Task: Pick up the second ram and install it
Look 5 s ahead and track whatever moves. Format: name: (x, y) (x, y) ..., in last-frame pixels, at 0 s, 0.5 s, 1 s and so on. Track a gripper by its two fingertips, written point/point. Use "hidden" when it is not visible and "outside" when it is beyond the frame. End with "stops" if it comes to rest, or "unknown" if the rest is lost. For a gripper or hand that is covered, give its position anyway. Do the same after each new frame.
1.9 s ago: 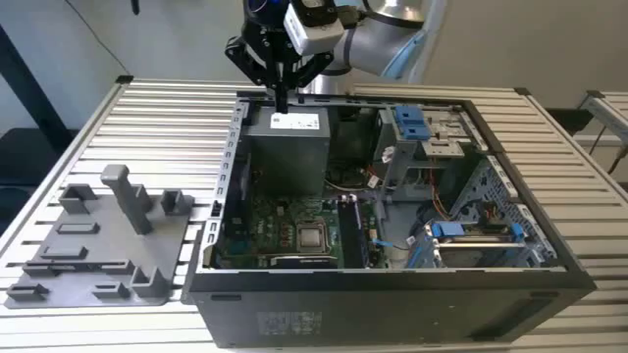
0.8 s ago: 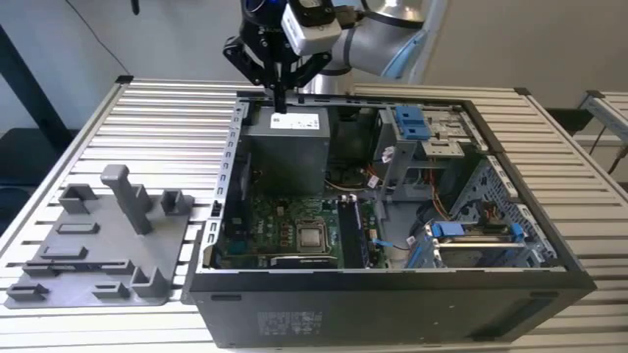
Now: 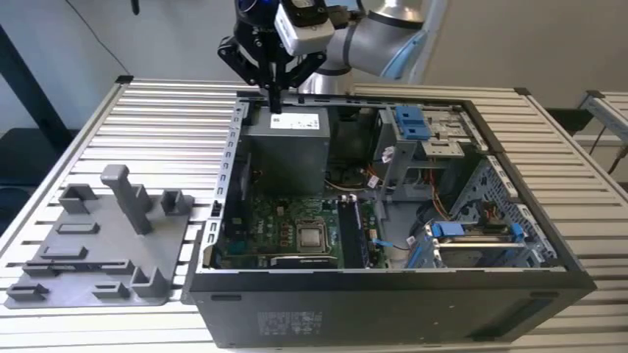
gripper: (277, 108)/(277, 108) (273, 108)/(273, 108) (268, 108)/(268, 108) (265, 108)/(264, 108) (260, 108)/(260, 108) (260, 108)/(259, 108) (255, 108)/(255, 108) (245, 108)/(245, 108) (234, 108)/(234, 108) (221, 108)/(220, 108) (206, 108)/(206, 108)

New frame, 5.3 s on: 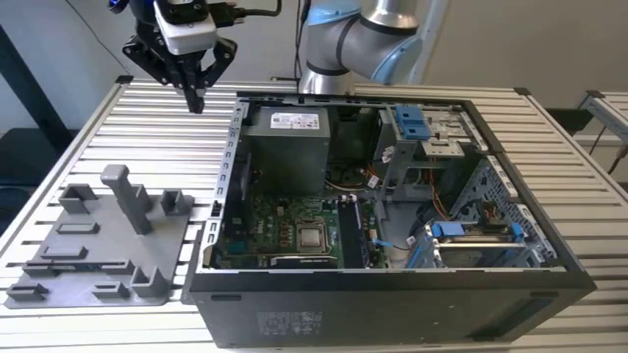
gripper: (198, 108)/(198, 108) (187, 107)/(186, 107) (177, 107)/(177, 107) (166, 107)/(166, 107) (155, 107)/(154, 107) (142, 107)/(141, 107) (129, 107)/(129, 107) (116, 107)/(116, 107) (103, 107)/(103, 107) (91, 108)/(90, 108) (79, 108)/(78, 108)

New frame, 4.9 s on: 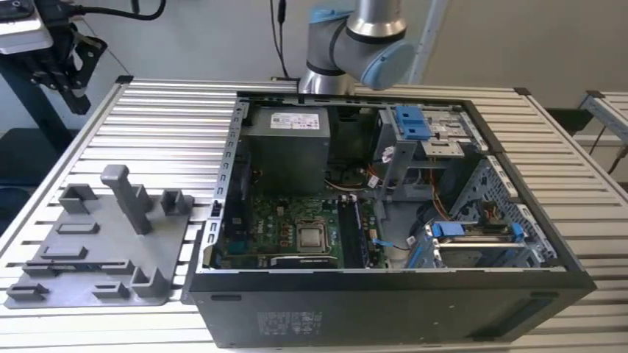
gripper: (81, 108)/(81, 108) (73, 108)/(72, 108) (69, 109)/(68, 109) (67, 109)/(66, 109) (57, 114)/(56, 114) (49, 124)/(49, 124) (41, 136)/(40, 136) (31, 149)/(31, 149) (22, 163)/(21, 163) (15, 173)/(14, 173) (14, 174)/(14, 174)

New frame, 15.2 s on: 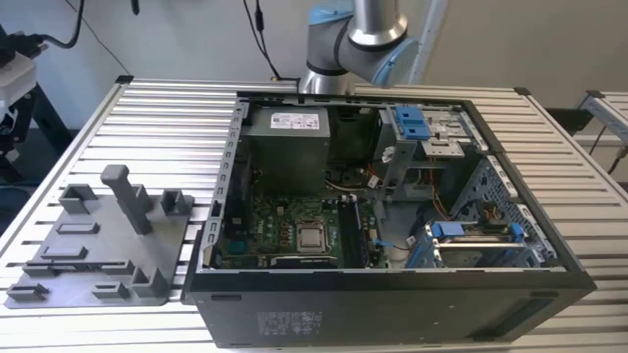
gripper: (12, 177)/(11, 177) (10, 178)/(10, 179) (9, 180)/(9, 181) (10, 182)/(9, 183) (10, 184)/(10, 185) (9, 186)/(9, 186) stops

